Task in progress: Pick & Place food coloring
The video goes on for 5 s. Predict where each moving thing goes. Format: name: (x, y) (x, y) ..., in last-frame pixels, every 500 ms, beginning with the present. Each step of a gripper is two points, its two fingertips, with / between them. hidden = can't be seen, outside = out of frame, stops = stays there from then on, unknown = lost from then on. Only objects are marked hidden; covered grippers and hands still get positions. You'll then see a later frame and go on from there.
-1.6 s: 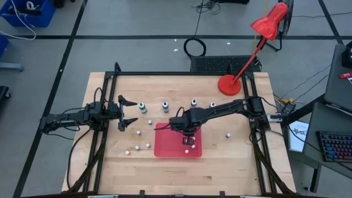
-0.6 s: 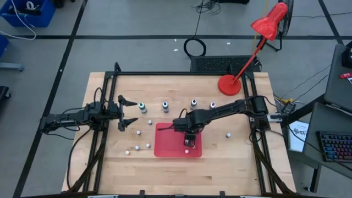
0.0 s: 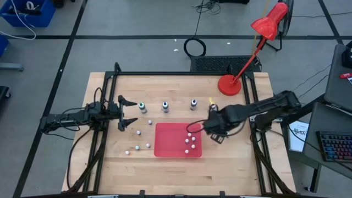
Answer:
robot's right gripper: (220, 129)/(224, 123) (227, 133)/(231, 128) (224, 137)/(228, 133) (225, 137)/(228, 134) (211, 133)/(212, 132) (184, 133)/(185, 131) (186, 131)/(186, 129) (184, 132)/(184, 130) (182, 133)/(183, 129) (185, 132)/(187, 124) (205, 108)/(209, 102)

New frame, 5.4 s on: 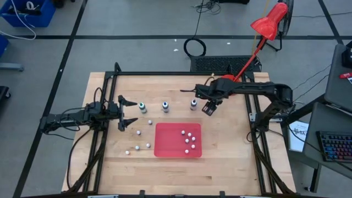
robot's right gripper: (212, 104)/(216, 99) (207, 108)/(211, 102) (212, 109)/(215, 105) (214, 110)/(217, 107) (203, 114)/(205, 110) (192, 127)/(193, 122) (192, 131)/(192, 126) (194, 131)/(195, 127) (193, 133)/(194, 127) (192, 125)/(195, 116) (196, 99)/(201, 93)

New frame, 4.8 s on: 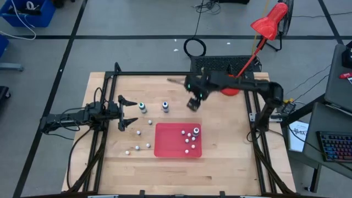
robot's right gripper: (192, 103)/(197, 97) (194, 103)/(198, 97) (193, 106)/(196, 100) (192, 105)/(194, 102) (195, 121)/(196, 116) (197, 150)/(197, 144) (198, 151)/(198, 146) (198, 154)/(197, 149) (196, 156)/(196, 148) (202, 163)/(204, 156) (211, 146)/(208, 136)

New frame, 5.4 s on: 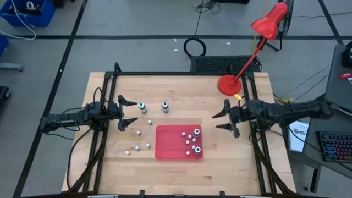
robot's left gripper: (138, 104)/(139, 118) (138, 104)/(138, 118) (138, 105)/(138, 118) (138, 105)/(138, 118) (138, 104)/(139, 116) (131, 93)/(140, 100) (139, 95)/(147, 104) (138, 101)/(145, 111) (140, 103)/(148, 113) (139, 100)/(146, 111) (140, 104)/(143, 107)
robot's right gripper: (215, 125)/(213, 116) (219, 111)/(217, 104) (224, 108)/(224, 100) (223, 106)/(224, 99) stops

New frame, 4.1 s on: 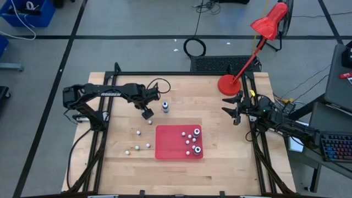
robot's left gripper: (140, 103)/(147, 113) (139, 101)/(145, 111) (140, 104)/(143, 107) (145, 105)/(147, 110) (158, 122)/(159, 127) (161, 124)/(161, 130) (162, 128)/(162, 134) (164, 130)/(164, 135) (164, 124)/(164, 137) (163, 113)/(165, 126) (160, 91)/(164, 103)

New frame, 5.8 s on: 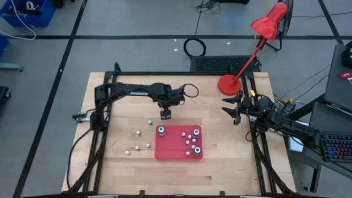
robot's left gripper: (165, 102)/(166, 112) (163, 102)/(164, 110) (163, 102)/(163, 106) (164, 115)/(164, 120) (160, 138)/(159, 143) (158, 149)/(157, 154) (159, 152)/(158, 159) (160, 147)/(158, 160) (148, 113)/(151, 126) (148, 114)/(150, 124) (149, 115)/(151, 124)

